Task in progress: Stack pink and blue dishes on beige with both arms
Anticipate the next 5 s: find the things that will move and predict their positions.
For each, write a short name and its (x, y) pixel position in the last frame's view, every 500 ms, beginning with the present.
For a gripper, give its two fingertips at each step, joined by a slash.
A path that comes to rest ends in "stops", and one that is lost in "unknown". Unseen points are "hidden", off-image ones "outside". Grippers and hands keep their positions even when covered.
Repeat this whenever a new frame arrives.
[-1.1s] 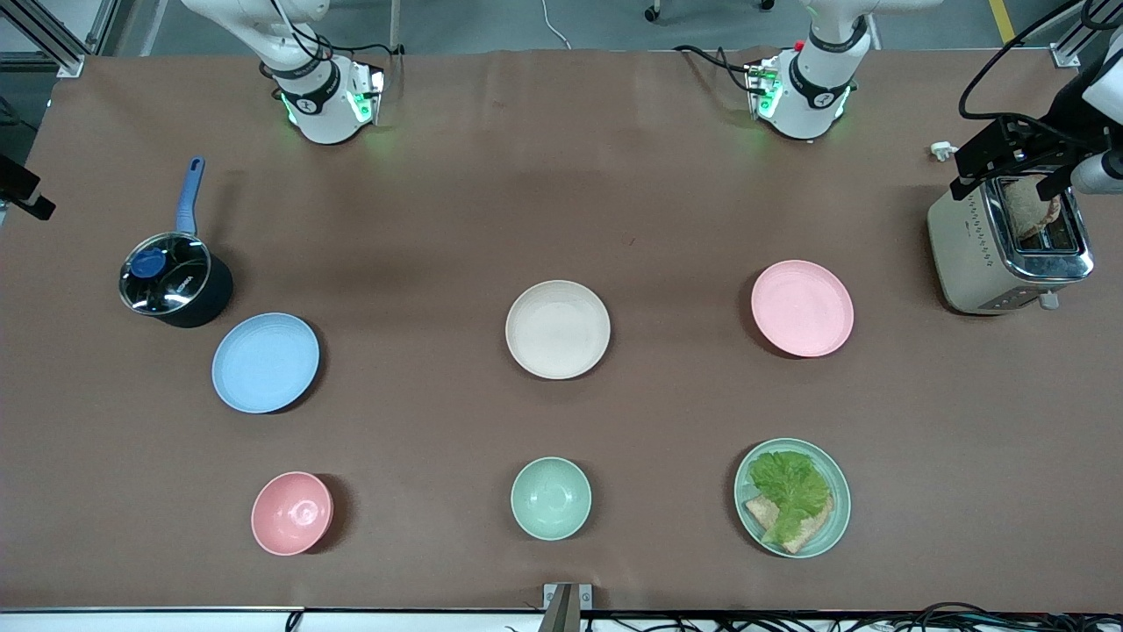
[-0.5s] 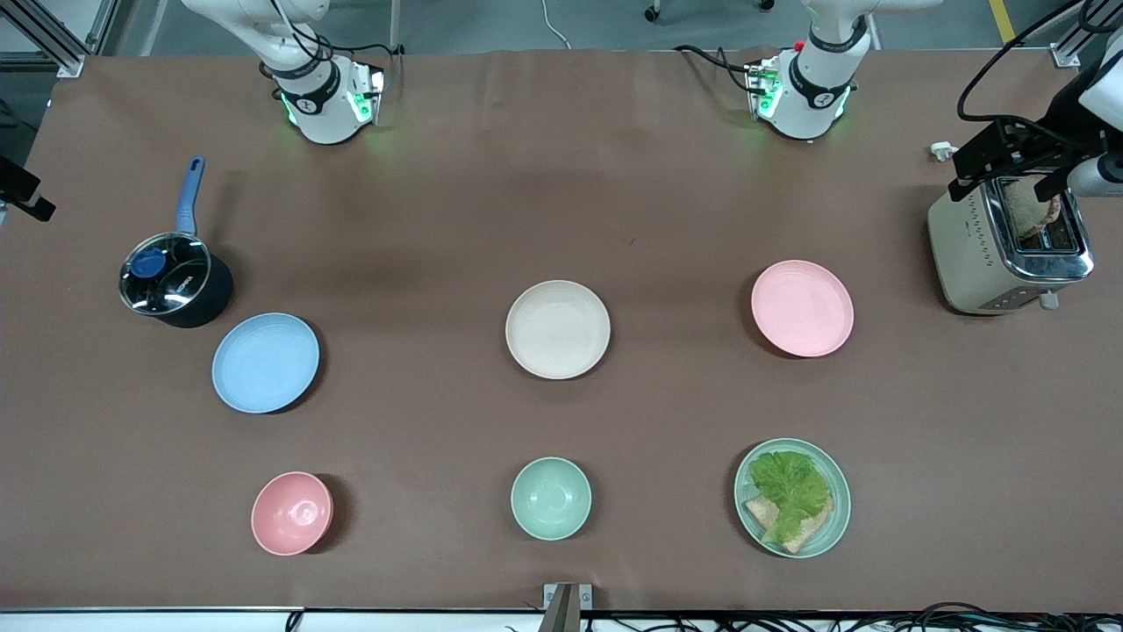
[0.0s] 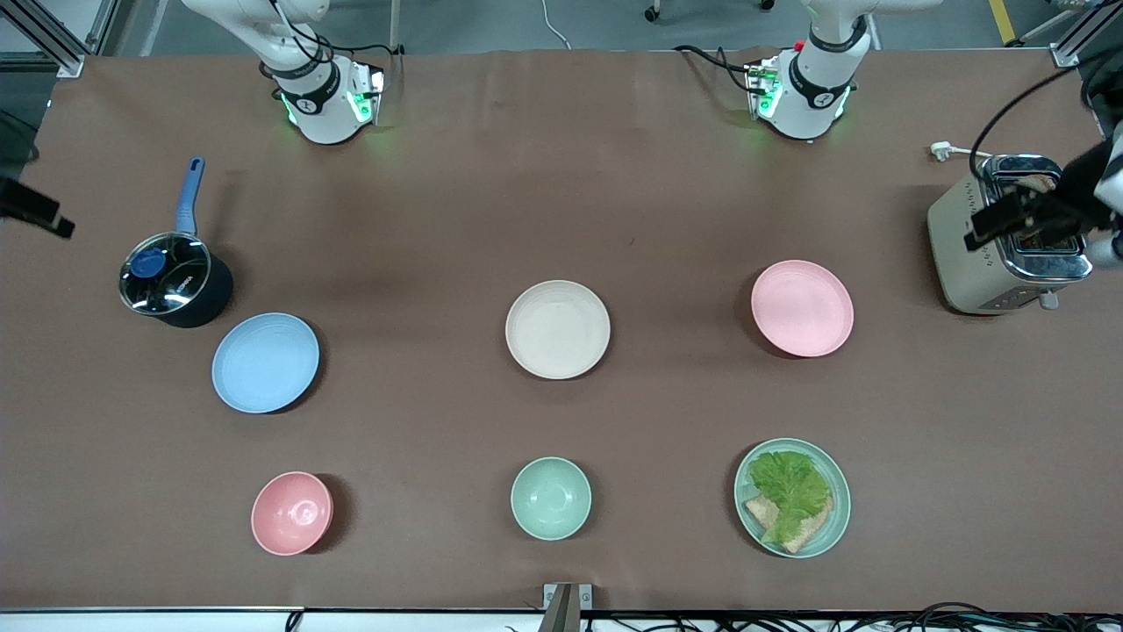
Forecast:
pink plate: (802, 307) (802, 307) (802, 307) (801, 309) (797, 315) (732, 320) (616, 323) (575, 326) (560, 328) stops
blue plate: (265, 362) (265, 362) (265, 362) (263, 362) (258, 364) (233, 361) (189, 353) (285, 348) (392, 350) (512, 336) (551, 326)
robot's left gripper: (970, 244)/(1038, 240) (907, 312)/(962, 315) (844, 325)/(886, 327) (825, 319)/(852, 321) (835, 319)/(840, 319) (800, 325)/(803, 326) (659, 319)/(662, 319) (619, 317)/(622, 317) (600, 319)/(623, 317) (700, 320)/(753, 319) (865, 307)/(932, 310)
robot's right gripper: (0, 225)/(69, 231) (90, 340)/(137, 336) (178, 375)/(210, 366) (207, 363)/(231, 357) (230, 360)/(233, 359) (175, 360)/(178, 360) (132, 348)/(134, 348) (229, 339)/(232, 339) (340, 339)/(343, 339) (465, 323)/(468, 323) (506, 315)/(509, 315)

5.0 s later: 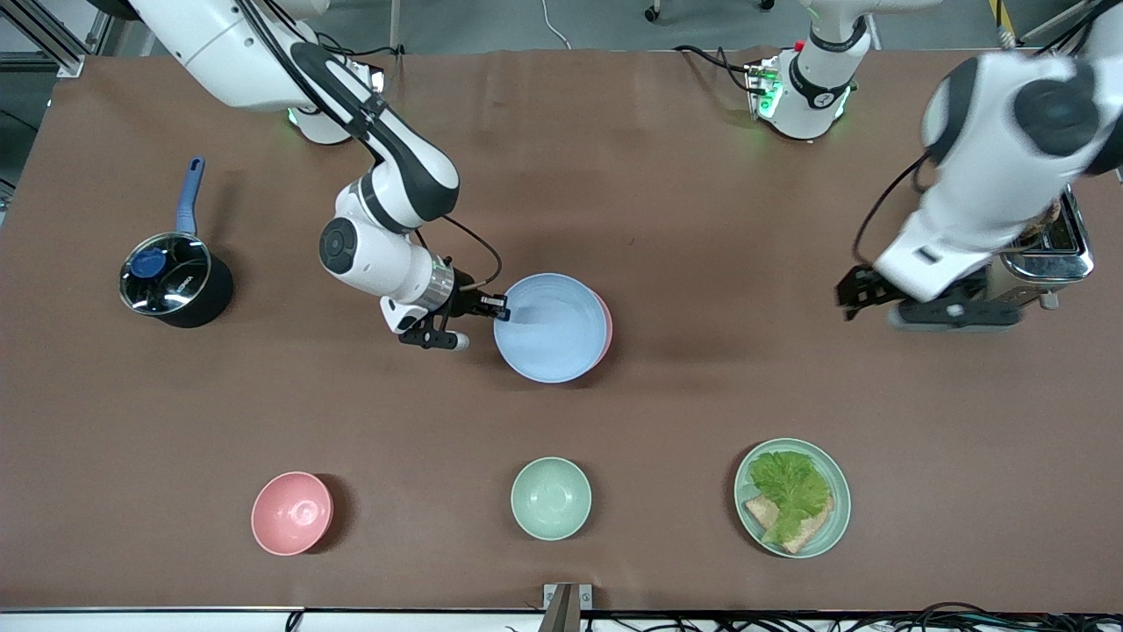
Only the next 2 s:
robot's left gripper: (854, 312)/(920, 314) (968, 237)/(1048, 240) (1005, 202)/(1091, 204) (1024, 197)/(1104, 196) (1006, 198)/(1086, 196)
robot's right gripper: (505, 315)/(508, 315) (511, 311)/(514, 311) (498, 314)/(519, 316) (347, 333)/(394, 338) (100, 303)/(161, 321)

